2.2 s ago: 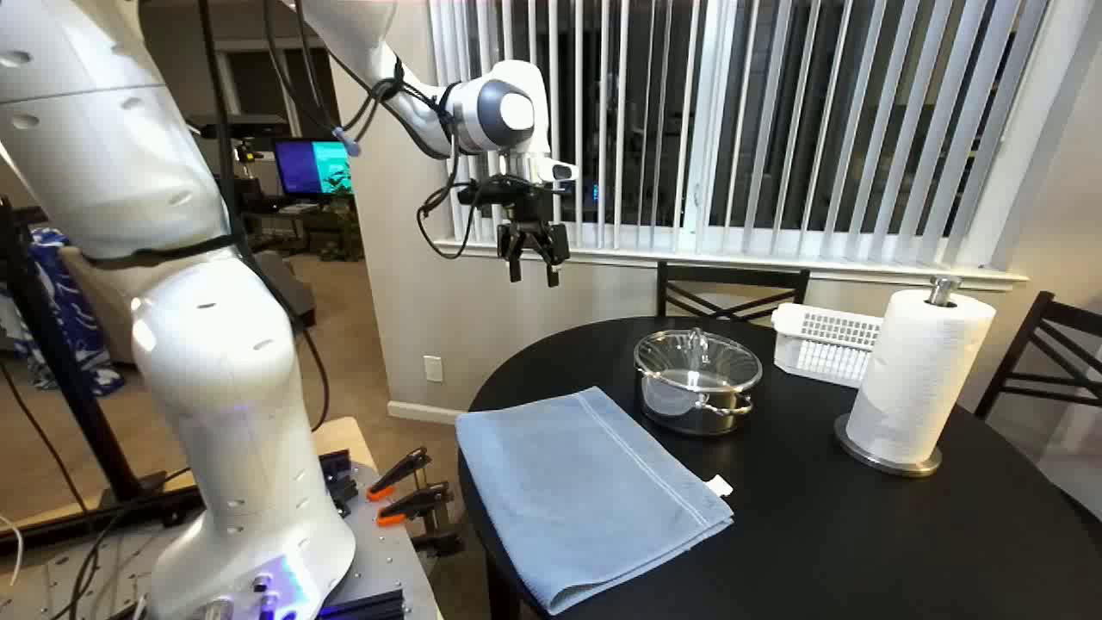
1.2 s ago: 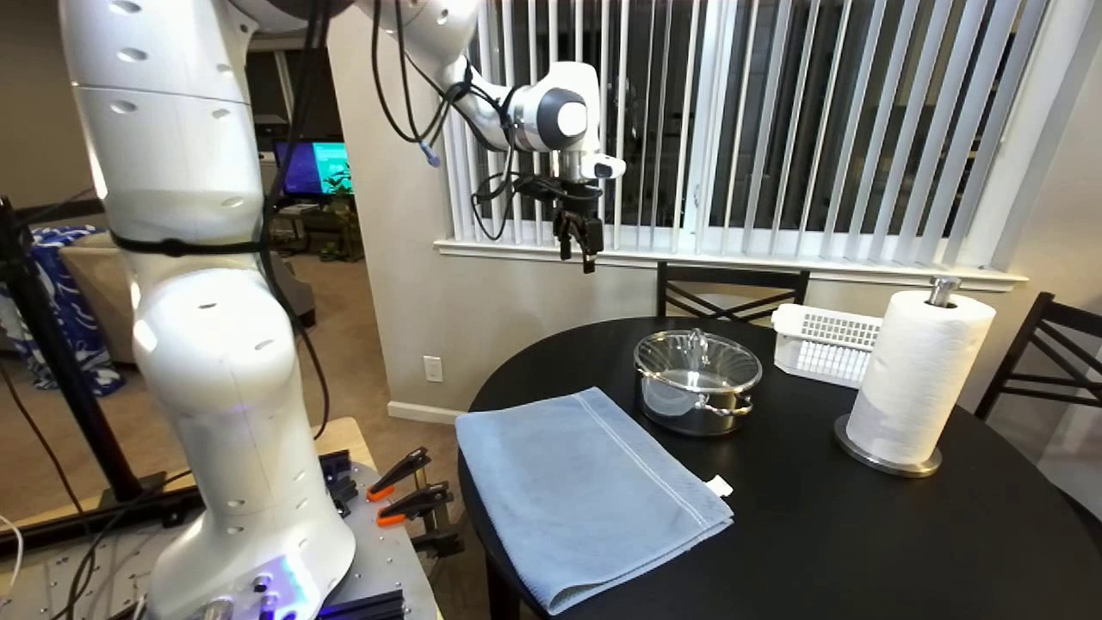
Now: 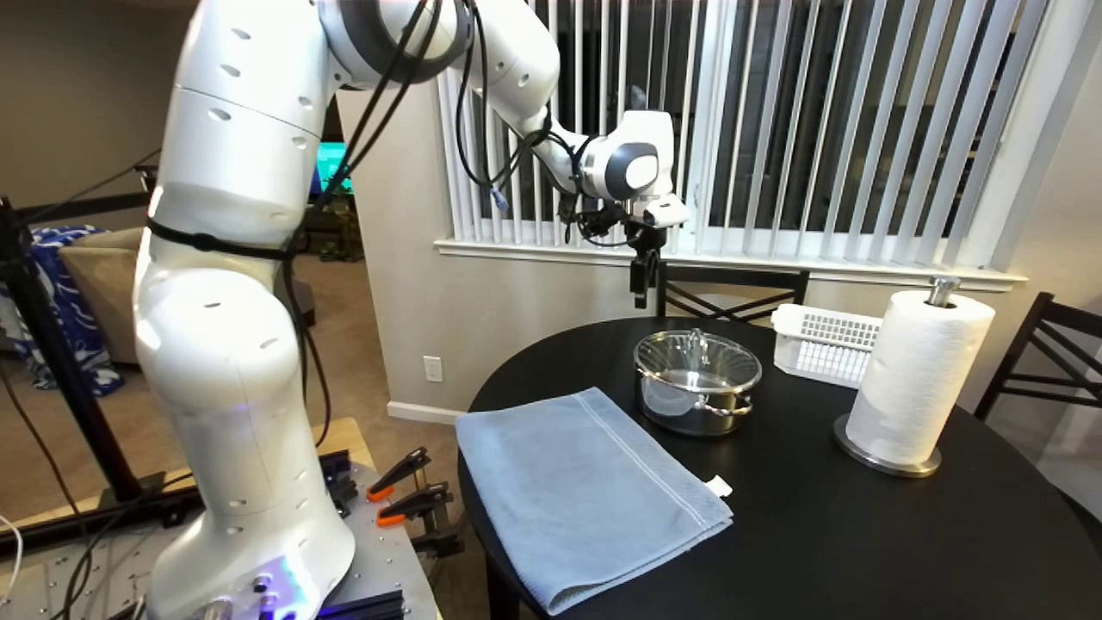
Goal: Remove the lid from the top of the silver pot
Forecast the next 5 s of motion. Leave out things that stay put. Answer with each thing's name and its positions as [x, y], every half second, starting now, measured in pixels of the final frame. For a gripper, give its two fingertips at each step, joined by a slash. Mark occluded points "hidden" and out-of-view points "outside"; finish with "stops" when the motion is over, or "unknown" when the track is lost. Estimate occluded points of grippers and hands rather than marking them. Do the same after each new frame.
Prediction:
gripper: [641, 307]/[651, 288] [642, 307]/[655, 288] [664, 307]/[688, 289] [695, 314]/[731, 300] [689, 317]/[732, 312] [678, 327]/[723, 330] [683, 342]/[727, 345] [684, 330]/[726, 330] [683, 333]/[726, 333] [691, 336]/[719, 337] [697, 336]/[705, 336]

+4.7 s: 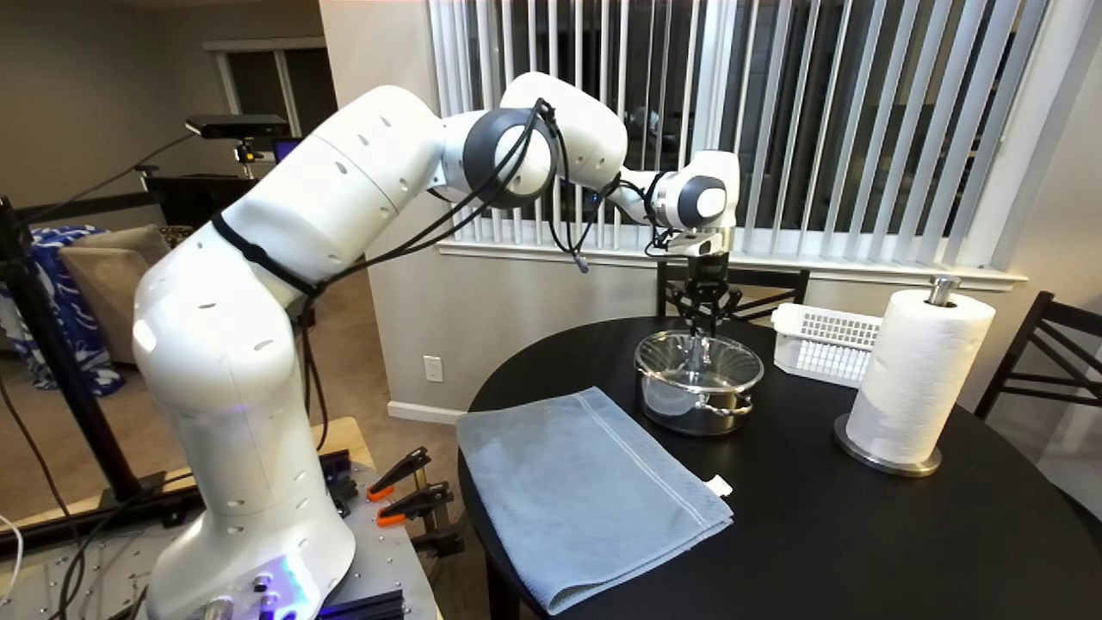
glass pot lid: [699, 358] [699, 352] [700, 337] [691, 328] [663, 336] [634, 366] [614, 388] [605, 390] [595, 392] [576, 420] [571, 443]
gripper: [695, 336]/[713, 336] [696, 336]/[704, 336] [697, 314]/[705, 314] [689, 303]/[697, 303] [657, 312]/[664, 311] [628, 334]/[636, 332] [606, 375]/[614, 374] [592, 386]/[601, 385] [582, 363]/[591, 361] [560, 396]/[569, 394] [561, 416]/[570, 415]

